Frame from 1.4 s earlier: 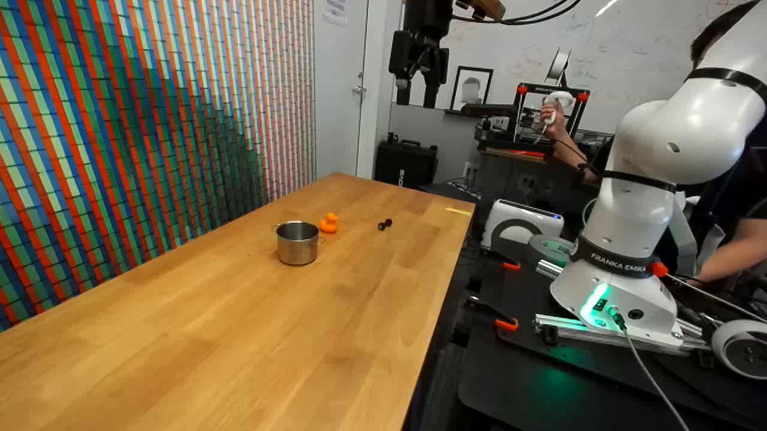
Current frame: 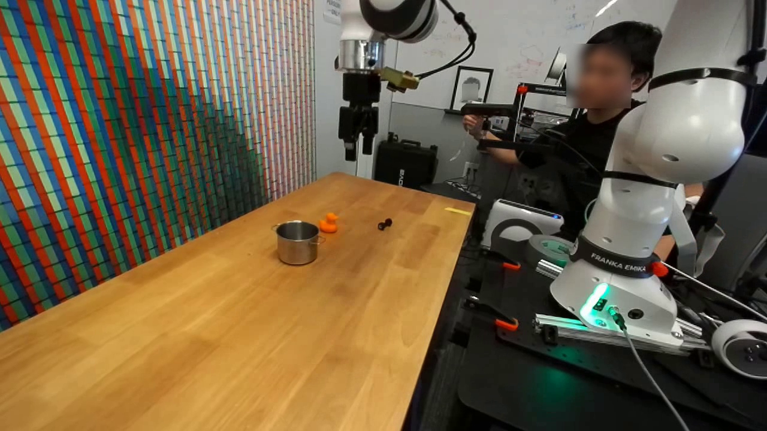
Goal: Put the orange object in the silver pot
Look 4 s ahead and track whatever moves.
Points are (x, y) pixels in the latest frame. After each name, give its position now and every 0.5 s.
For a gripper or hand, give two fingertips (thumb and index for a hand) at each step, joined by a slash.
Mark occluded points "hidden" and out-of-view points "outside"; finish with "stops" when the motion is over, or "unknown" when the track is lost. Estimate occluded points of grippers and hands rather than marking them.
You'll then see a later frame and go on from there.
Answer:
orange rubber duck: (328, 224) (328, 224) (328, 224) (330, 223) (329, 223) (330, 219) (319, 204) (308, 211) (298, 226)
human hand: (477, 117)/(465, 119) (467, 129)/(455, 134) (460, 142)/(448, 148) (460, 152)/(448, 157) (467, 144)/(457, 149) (481, 125)/(471, 131) (476, 129)/(466, 135) (472, 133)/(460, 138) (469, 132)/(457, 136)
gripper: (367, 154)/(352, 161) (339, 185)/(328, 195) (334, 204)/(325, 218) (336, 221)/(329, 236) (329, 227)/(324, 235) (334, 222)/(330, 229) (324, 202)/(317, 207) (310, 217)/(301, 222) (304, 224)/(290, 231)

